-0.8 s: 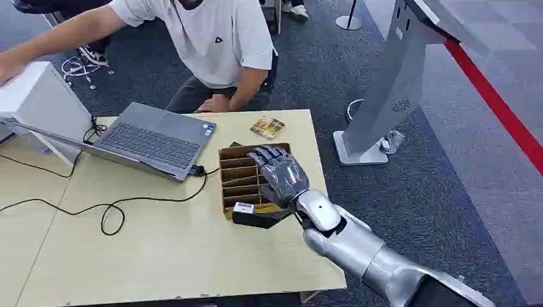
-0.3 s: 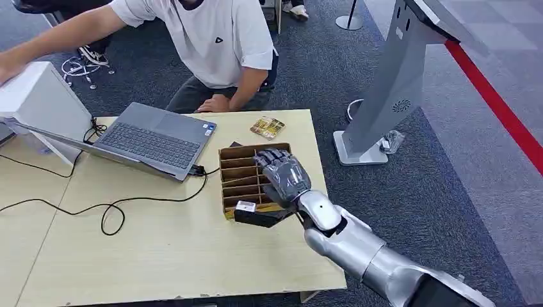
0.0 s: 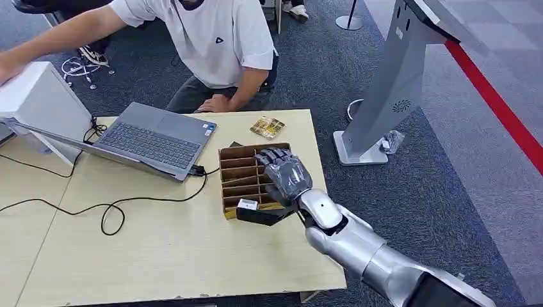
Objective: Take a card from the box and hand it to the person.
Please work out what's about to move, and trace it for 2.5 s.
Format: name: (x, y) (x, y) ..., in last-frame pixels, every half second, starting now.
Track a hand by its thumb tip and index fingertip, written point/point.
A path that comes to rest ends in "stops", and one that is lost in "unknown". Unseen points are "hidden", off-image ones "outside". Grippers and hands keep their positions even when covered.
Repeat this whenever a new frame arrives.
robot hand: (266, 187)/(255, 156) (267, 183)/(257, 156) (269, 182)/(260, 157) (270, 181)/(264, 159) (270, 177)/(266, 164) (271, 171)/(268, 163)
human hand on the right: (200, 107)/(194, 113) (200, 107)/(194, 113) (200, 107)/(194, 113) (200, 107)/(194, 113) (200, 107)/(194, 113) (223, 98)/(222, 103)

